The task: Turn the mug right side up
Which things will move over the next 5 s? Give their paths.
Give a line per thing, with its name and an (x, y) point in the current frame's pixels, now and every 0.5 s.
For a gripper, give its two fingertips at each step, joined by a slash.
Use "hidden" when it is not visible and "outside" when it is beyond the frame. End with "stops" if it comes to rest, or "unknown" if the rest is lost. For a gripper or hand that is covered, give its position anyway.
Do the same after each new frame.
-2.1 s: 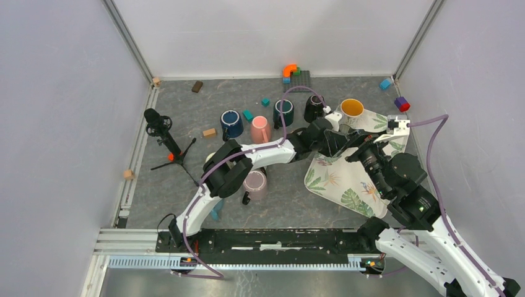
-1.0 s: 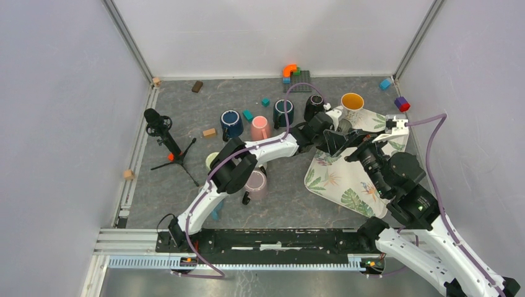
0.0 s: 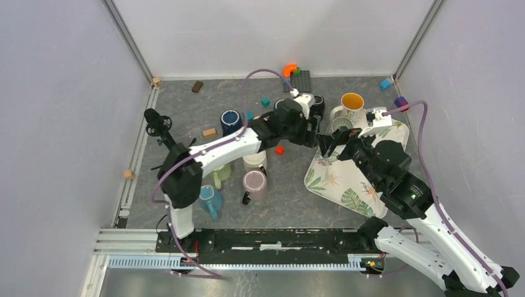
mauve mug with black handle: (255, 185) (255, 185) (255, 185) (256, 185) (257, 185) (259, 185) (263, 185) (271, 183) (279, 176) (294, 155) (302, 145)
robot's left gripper: (304, 136)/(320, 140) (255, 145)/(275, 147) (236, 177)/(258, 179) (244, 194)/(266, 198) (250, 194)/(257, 196) (251, 193)/(254, 194) (254, 194)/(257, 194) (268, 194)/(271, 194) (274, 186)/(277, 185) (293, 164)/(295, 163) (301, 154)/(302, 153)
robot's right gripper: (317, 133)/(341, 130) (308, 141)/(332, 136) (302, 154)/(325, 149) (302, 155)/(324, 150) (304, 159)/(327, 154) (304, 161)/(326, 156) (303, 163)/(324, 158) (305, 168)/(324, 165) (297, 180)/(314, 176) (293, 179)/(306, 177) (295, 167)/(300, 171)

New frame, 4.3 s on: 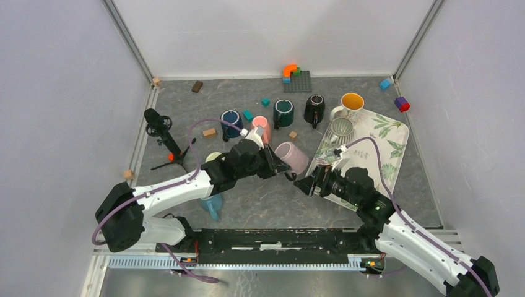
mauve mug with black handle: (291, 158) (299, 148) (306, 141) (303, 143) (300, 149) (298, 158) (295, 166) (291, 169) (290, 171) (287, 173) (283, 174)
robot's left gripper: (288, 168)/(290, 167) (299, 158)/(300, 157) (303, 152)/(304, 151) (304, 151)/(304, 151) (301, 156)/(302, 155) (298, 170)/(299, 169) (297, 177)/(298, 176) (295, 183)/(295, 182) (294, 184)/(295, 183) (293, 184)/(293, 183) (294, 197)/(294, 196)
robot's right gripper: (294, 182)/(308, 180) (292, 169)/(301, 171) (299, 158)/(299, 162) (300, 159)/(298, 162) (298, 163)/(297, 166) (296, 175)/(297, 178) (295, 182)/(298, 185) (293, 186)/(297, 189) (293, 186)/(297, 190) (293, 182)/(297, 187) (297, 172)/(298, 175)

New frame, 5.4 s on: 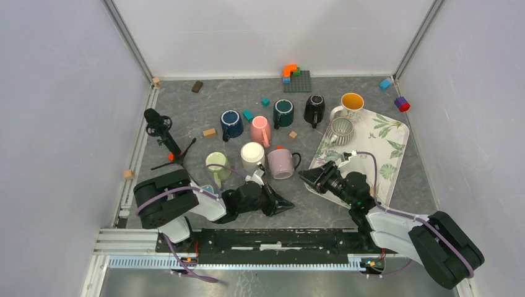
mauve mug with black handle: (282, 163) (287, 162) (291, 162) (294, 162) (294, 162) (294, 160) (292, 160) (291, 161) stops
robot's left gripper: (294, 204)/(294, 204) (293, 205)/(293, 205) (295, 171)/(317, 164) (274, 166)/(297, 162) (280, 164)/(302, 160) (284, 163)/(305, 159) (281, 162)/(301, 160) (280, 162)/(299, 162) (282, 163)/(300, 164) stops
robot's right gripper: (298, 172)/(300, 175) (297, 172)/(305, 174) (312, 157)/(326, 160) (324, 159)/(340, 163) (324, 161)/(340, 164) (322, 162)/(338, 165) (314, 161)/(329, 163) (309, 156)/(320, 156) (307, 159)/(317, 159) (307, 159)/(316, 159) (307, 164)/(313, 166)

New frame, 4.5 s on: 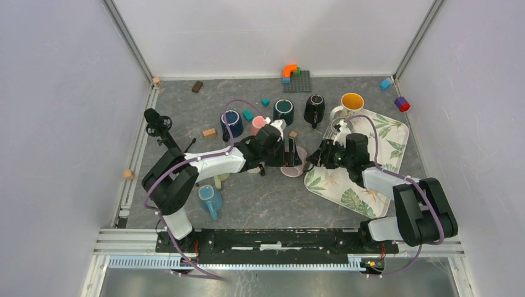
robot's left gripper: (283, 162)/(301, 162) (284, 164)/(301, 165) (285, 166)/(302, 166) (287, 166)/(304, 166) (286, 164)/(305, 164) (286, 159)/(304, 160) (288, 157)/(304, 159) (287, 154)/(303, 156) stops

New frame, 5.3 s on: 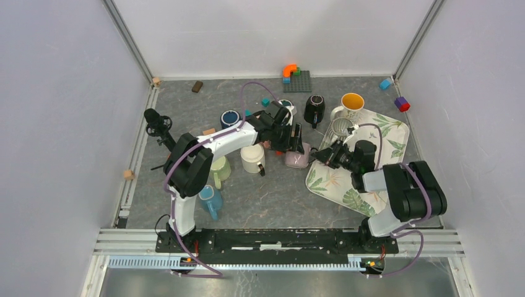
mauve mug with black handle: (298, 156) (304, 156) (311, 156) (317, 157) (323, 152) (329, 147) (328, 153) stops
robot's left gripper: (287, 152)/(302, 153) (286, 151)/(300, 153) (286, 143)/(303, 146) (286, 143)/(303, 146) (284, 149)/(300, 153) (286, 152)/(301, 156) (288, 152)/(304, 155) (298, 156)/(313, 157) (309, 162)/(323, 162) (315, 159)/(325, 159) (316, 163)/(324, 163)
robot's right gripper: (311, 154)/(312, 154) (311, 151)/(312, 151) (314, 147)/(316, 147) (330, 157)/(332, 157) (344, 161)/(346, 161) (343, 150)/(345, 150) (341, 157)/(343, 157) (341, 158)/(343, 158) (339, 159)/(341, 159) (338, 160)/(340, 160) (333, 165)/(340, 164)

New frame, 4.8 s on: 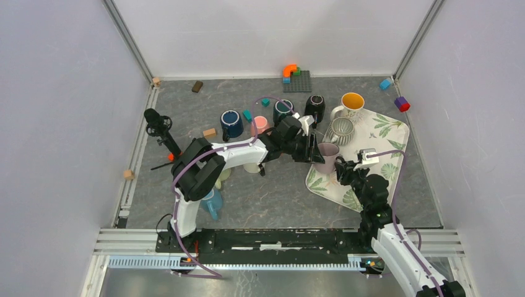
robot's left gripper: (316, 162)/(324, 162) (316, 163)/(324, 164) (311, 161)/(323, 162) (284, 147)/(300, 149) (242, 157)/(262, 157) (236, 175)/(258, 172) (251, 170)/(269, 164) (256, 167)/(266, 163) (257, 164)/(260, 163) (258, 165)/(261, 164) (263, 163)/(266, 162)
robot's right gripper: (334, 163)/(340, 162) (329, 173)/(341, 171) (332, 164)/(353, 165) (326, 144)/(349, 141) (289, 157)/(311, 148) (293, 160)/(316, 153) (312, 153)/(337, 149) (314, 156)/(339, 151) (312, 159)/(337, 154) (307, 159)/(331, 154) (297, 158)/(317, 156)

